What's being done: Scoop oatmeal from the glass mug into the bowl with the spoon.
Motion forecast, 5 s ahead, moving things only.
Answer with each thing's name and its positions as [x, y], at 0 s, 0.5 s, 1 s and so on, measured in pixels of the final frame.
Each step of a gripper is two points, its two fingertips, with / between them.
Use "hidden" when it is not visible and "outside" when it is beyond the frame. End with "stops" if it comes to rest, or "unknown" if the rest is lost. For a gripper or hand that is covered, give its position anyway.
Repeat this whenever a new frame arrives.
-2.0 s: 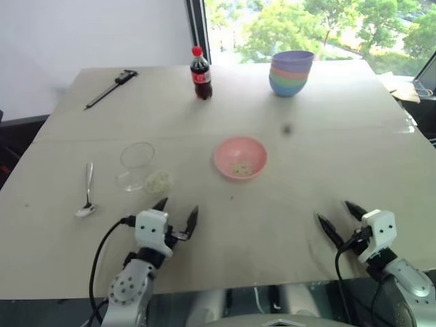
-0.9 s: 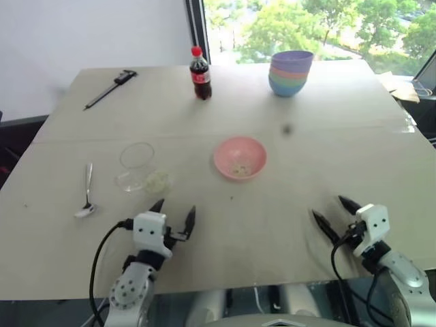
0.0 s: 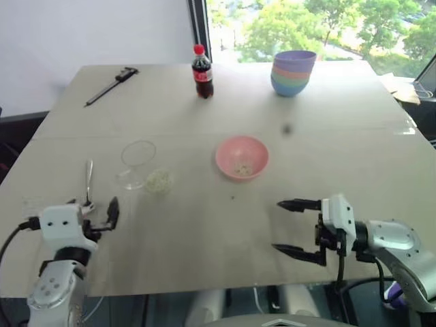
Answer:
metal spoon: [87, 193] [87, 193] [87, 193] [80, 202] [43, 174] [164, 131] [225, 188] [230, 189] [233, 192] [238, 187] [253, 176]
left gripper: [75, 199]/[116, 196] [72, 201]/[97, 187] [91, 193]/[95, 191] [80, 207]/[84, 206] [44, 181]/[50, 179] [161, 140]/[166, 142] [220, 191]/[223, 194] [225, 192]/[228, 195] [226, 194]/[230, 199] [212, 190]/[221, 201] [153, 192]/[177, 199]
right gripper: [271, 245]/[277, 204] [268, 241]/[273, 200] [267, 235]/[274, 196] [267, 233]/[274, 193] [266, 229]/[273, 191] [268, 213]/[278, 180] [238, 157]/[253, 146] [229, 167]/[242, 157] [232, 161]/[239, 157] [241, 158]/[246, 155] [261, 146]/[265, 145]

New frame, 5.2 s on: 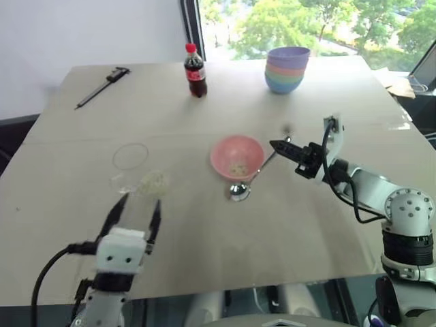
metal spoon: [259, 171] [257, 166] [257, 161] [256, 148] [239, 124] [216, 132] [207, 152] [206, 150] [207, 152] [217, 141] [226, 131]
glass mug with oatmeal: [140, 170] [140, 170] [140, 172] [149, 177] [173, 163] [195, 160] [199, 161] stops
left gripper: [129, 192]/[159, 199] [101, 184]/[132, 187] [101, 171]/[127, 175] [121, 161]/[125, 169] [149, 144]/[152, 151] [175, 134]/[178, 140] [182, 134]/[185, 139] [183, 135]/[185, 140] [183, 137]/[185, 142] stops
right gripper: [269, 142]/[273, 141] [269, 136]/[273, 136] [270, 131]/[274, 130] [270, 117]/[274, 117] [251, 89]/[255, 88] [221, 97]/[225, 95] [204, 123]/[208, 119] [203, 122]/[207, 119] [207, 122]/[211, 119] [222, 110]/[226, 108] [239, 98]/[243, 96]

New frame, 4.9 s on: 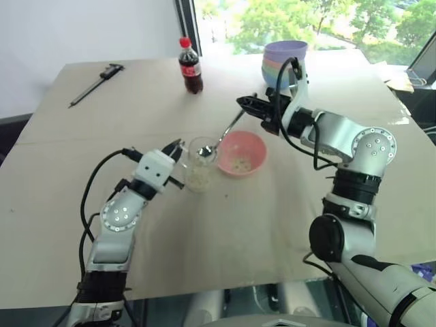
metal spoon: [225, 132] [230, 124] [240, 120] [251, 127] [237, 128] [219, 135] [202, 141] [192, 154] [193, 155] [196, 155] [199, 155]
glass mug with oatmeal: [199, 164] [197, 165] [190, 167] [174, 166] [174, 166] [178, 164] [181, 163] [183, 162] [184, 162] [187, 161] [189, 161]
left gripper: [181, 139]/[183, 144] [177, 140]/[180, 145] [167, 146]/[169, 151] [149, 148]/[153, 154] [149, 149]/[153, 155] [153, 148]/[157, 154] [156, 147]/[160, 153] [157, 147]/[163, 154] [147, 159]/[166, 168] [132, 197]/[161, 202] [150, 210]/[183, 220]
right gripper: [236, 100]/[240, 97] [248, 90]/[252, 88] [260, 86]/[264, 84] [258, 95]/[262, 92] [232, 99]/[236, 95] [211, 101]/[220, 96] [191, 103]/[203, 96] [183, 95]/[204, 88] [215, 94]/[233, 89] [269, 152]/[284, 140] [299, 208]/[317, 189]

